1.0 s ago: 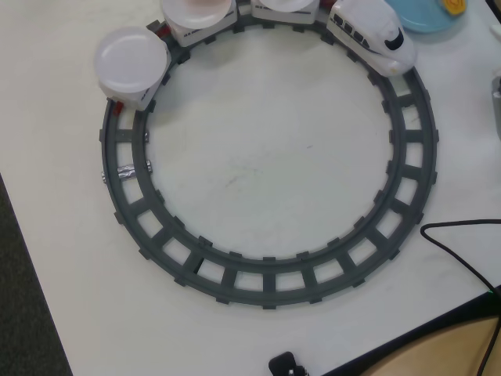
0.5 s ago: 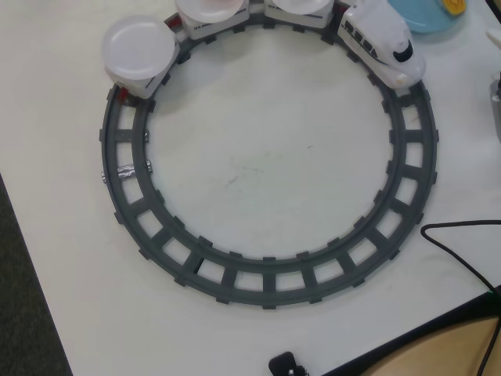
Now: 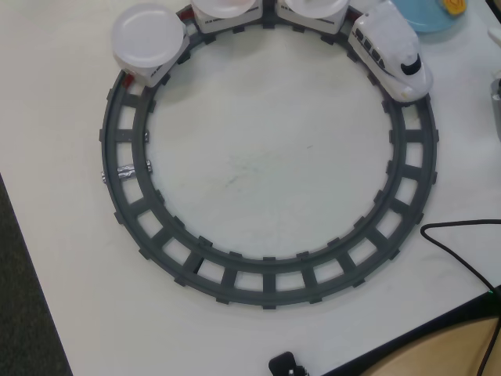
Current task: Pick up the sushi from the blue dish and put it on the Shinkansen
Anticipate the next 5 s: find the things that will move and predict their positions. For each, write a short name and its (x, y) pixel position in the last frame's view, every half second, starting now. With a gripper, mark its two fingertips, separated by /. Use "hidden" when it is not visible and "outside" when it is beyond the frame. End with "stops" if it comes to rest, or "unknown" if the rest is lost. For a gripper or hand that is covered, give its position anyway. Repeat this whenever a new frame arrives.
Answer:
white Shinkansen toy locomotive: (391, 52) (399, 63) (406, 77) (411, 92) (416, 107) (419, 123) (421, 138) (421, 152) (419, 166) (415, 180) (409, 194)
train car with white plate: (314, 5) (328, 9) (341, 13) (355, 19) (368, 26) (380, 35) (391, 44) (400, 56) (408, 68) (415, 81) (420, 95)
train car with white plate: (226, 4) (240, 2) (255, 0) (270, 0) (284, 1) (299, 3) (313, 5) (328, 9) (341, 13) (355, 18) (367, 25)
train car with white plate: (149, 43) (160, 34) (171, 25) (184, 18) (198, 12) (212, 7) (227, 4) (241, 1) (255, 1) (269, 0) (283, 1)
pale white sushi: hidden hidden (355, 1) (363, 5) (377, 13) (390, 23) (401, 34) (410, 48) (418, 61) (424, 75) (429, 91)
orange salmon sushi: hidden hidden hidden hidden hidden hidden (334, 0) (344, 1) (354, 3) (366, 9) (377, 16)
robot gripper: outside outside outside outside outside outside outside outside (427, 2)/(464, 6) (426, 9)/(457, 18) (426, 4)/(459, 17)

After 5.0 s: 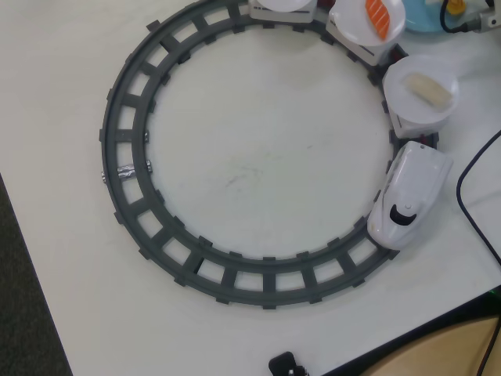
yellow egg sushi: (452, 2) (452, 2) (452, 2) (452, 2) (453, 2) (454, 1) hidden (412, 10) (410, 26) (408, 42) (410, 57)
white Shinkansen toy locomotive: (409, 194) (402, 208) (393, 220) (381, 233) (369, 244) (356, 255) (341, 263) (326, 269) (308, 273) (290, 277) (273, 279)
train car with white plate: (420, 95) (423, 109) (426, 124) (427, 140) (425, 155) (422, 170) (416, 185) (410, 198) (400, 211) (390, 225) (378, 237)
train car with white plate: (367, 25) (378, 34) (389, 44) (399, 55) (407, 67) (414, 80) (420, 94) (423, 108) (425, 123) (426, 139) (425, 154)
train car with white plate: (283, 1) (297, 2) (311, 5) (326, 8) (341, 12) (353, 17) (366, 24) (378, 34) (389, 45) (399, 56) (408, 68)
pale white sushi: (429, 91) (432, 106) (433, 123) (432, 139) (430, 155) (427, 171) (421, 186) (413, 201) (403, 214) (392, 228) (380, 240)
orange salmon sushi: (377, 16) (389, 27) (399, 38) (408, 52) (416, 65) (422, 79) (427, 95) (429, 110) (429, 126) (428, 142) (426, 157)
robot gripper: (426, 4)/(459, 17) (427, 5)/(458, 19) outside (440, 0)/(463, 13) (423, 8)/(458, 17) (440, 0)/(460, 12) outside (398, 13)/(417, 8) (397, 31)/(417, 24) (395, 49)/(416, 40) (395, 60)/(416, 50)

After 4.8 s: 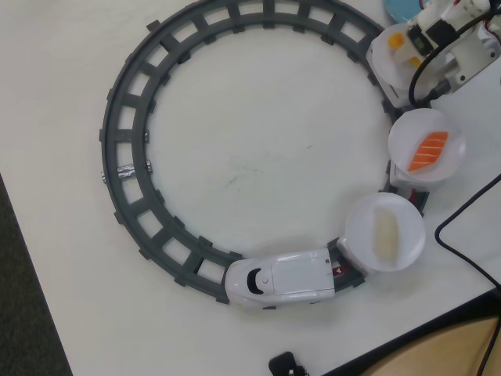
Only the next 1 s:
yellow egg sushi: (406, 52) (416, 66) (426, 80)
white Shinkansen toy locomotive: (279, 279) (263, 279) (246, 278)
train car with white plate: (384, 233) (370, 243) (357, 253)
train car with white plate: (427, 148) (423, 163) (419, 177)
train car with white plate: (406, 63) (411, 75) (417, 87)
pale white sushi: (386, 236) (372, 246) (359, 256)
orange salmon sushi: (428, 151) (423, 166) (418, 180)

